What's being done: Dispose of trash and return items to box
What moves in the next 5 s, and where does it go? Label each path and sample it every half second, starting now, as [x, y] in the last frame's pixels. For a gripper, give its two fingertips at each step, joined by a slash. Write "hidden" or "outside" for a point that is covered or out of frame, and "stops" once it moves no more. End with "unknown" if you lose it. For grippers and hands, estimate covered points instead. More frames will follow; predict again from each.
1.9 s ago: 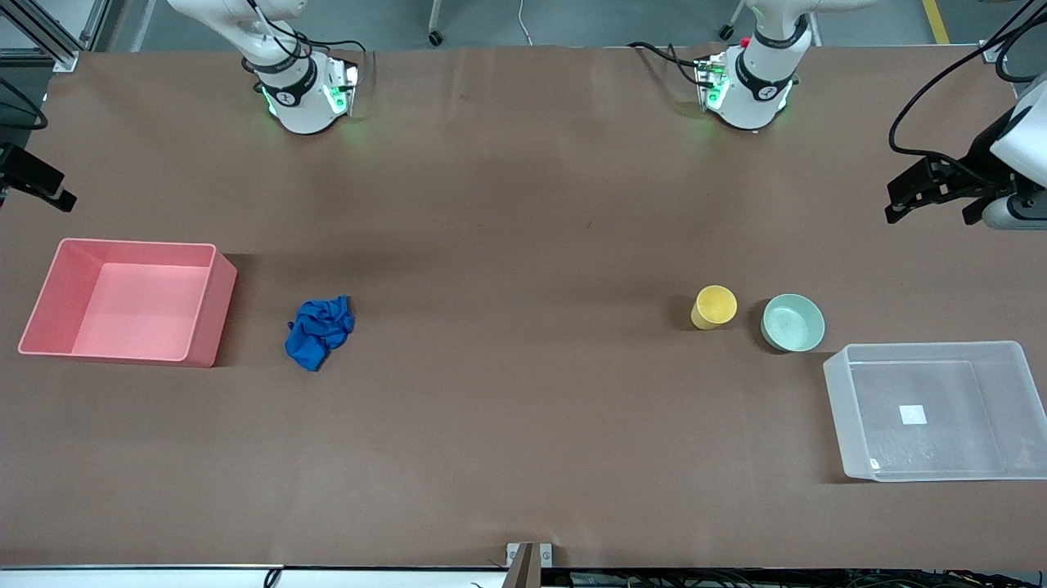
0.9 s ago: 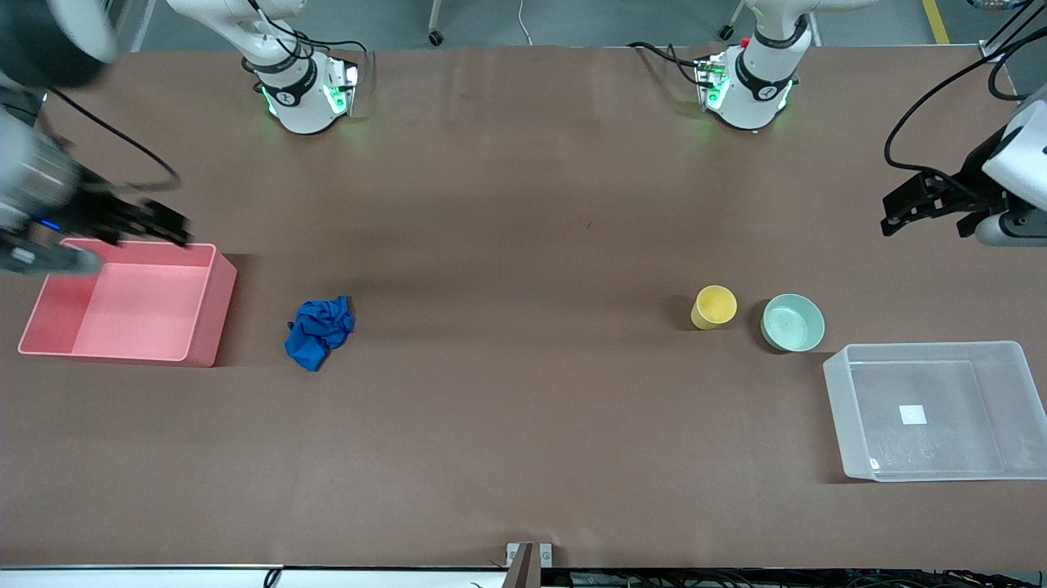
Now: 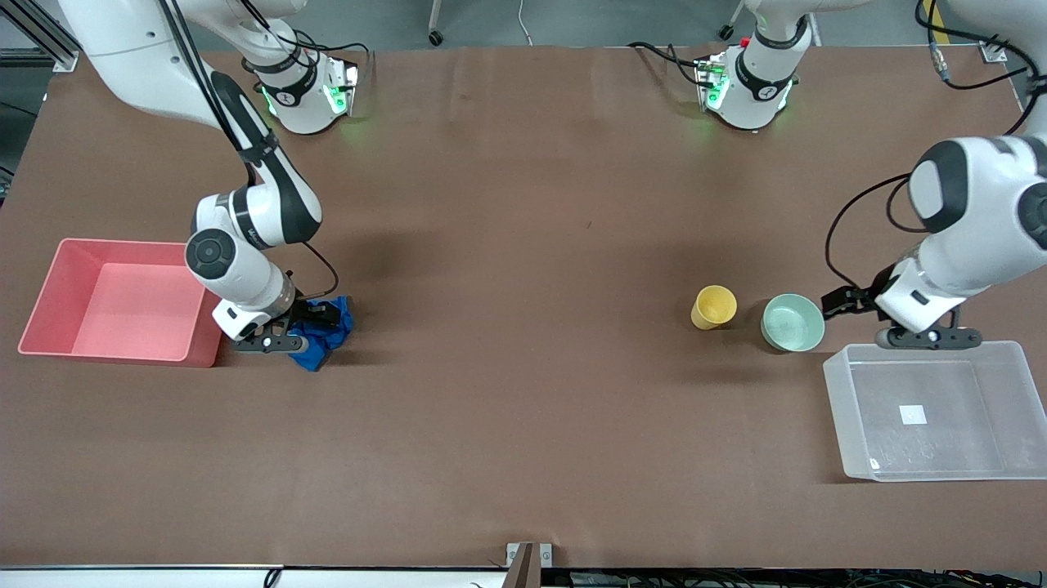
blue crumpled cloth: [319, 332] [319, 332] [309, 325] [258, 300] [142, 277] [120, 291] [153, 305] stops
mint green bowl: [792, 323] [792, 323] [792, 323] [789, 323] [786, 325] [795, 330] [843, 352] [891, 382] [902, 399] stops
robot's left gripper: [826, 316]/[876, 317] [811, 319]/[854, 319] [798, 326]/[839, 326] [794, 330]/[820, 330] [806, 332]/[808, 332] [816, 331]/[817, 331] [872, 355]/[874, 356] [942, 395]/[944, 396] [929, 408]/[931, 409] [922, 408]/[929, 409] [932, 413]/[976, 420]
robot's right gripper: [291, 327]/[334, 326] [302, 331]/[333, 330] [316, 333]/[322, 333] [264, 299]/[271, 299] [99, 269]/[108, 269] [119, 293]/[125, 293] [137, 304]/[158, 303] [90, 297]/[143, 297] [76, 249]/[133, 258] outside/[33, 192] outside/[38, 206]

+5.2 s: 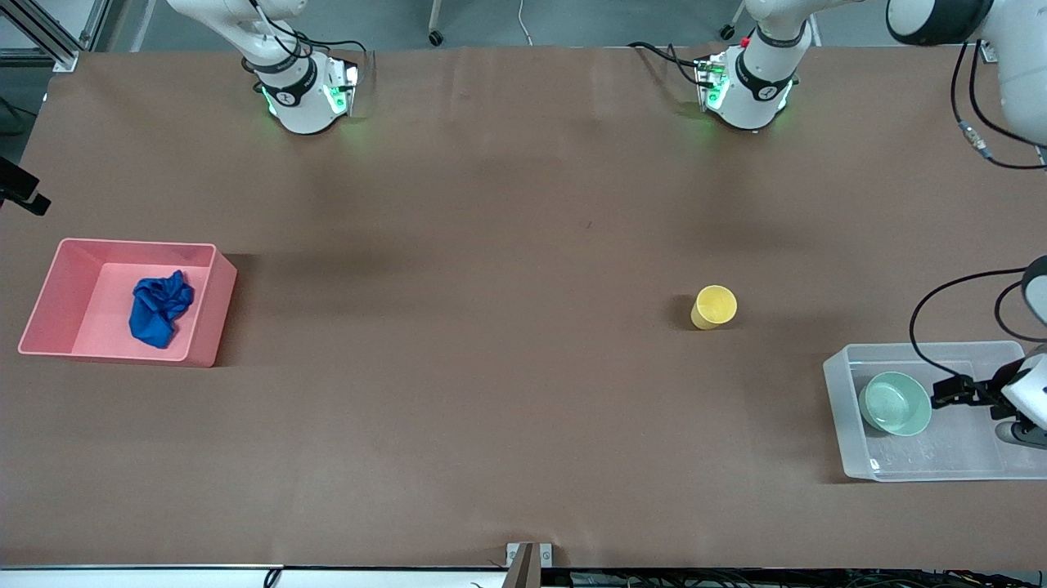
yellow cup: [713, 307] [713, 307] [713, 307] [711, 308] [708, 308] [713, 311] [784, 330] [881, 377] [892, 390] [900, 400] [901, 403]
robot's left gripper: [935, 403]/[989, 413] [883, 355]/[938, 369] [792, 304]/[841, 313] [735, 298]/[775, 306] [706, 305]/[726, 311] [722, 319]/[724, 319] [801, 338]/[803, 339] [913, 389]/[914, 390] [931, 404]/[933, 404] [917, 408]/[932, 414] [978, 405]/[1042, 425]

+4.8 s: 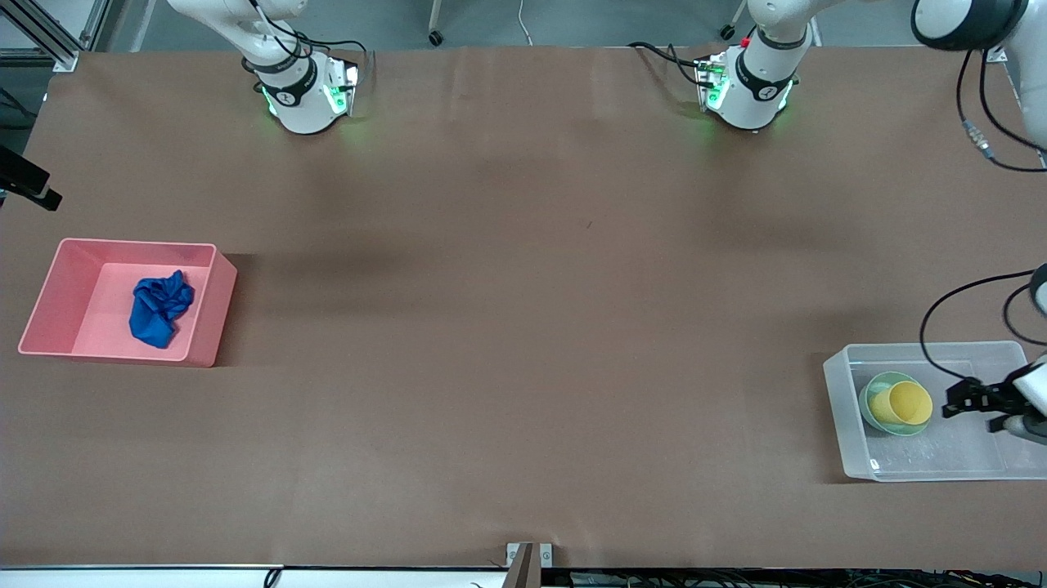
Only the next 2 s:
robot's left gripper: [944, 414]/[984, 426] [979, 373]/outside [903, 289]/[974, 307] [901, 214]/[980, 232] [905, 200]/[982, 207]

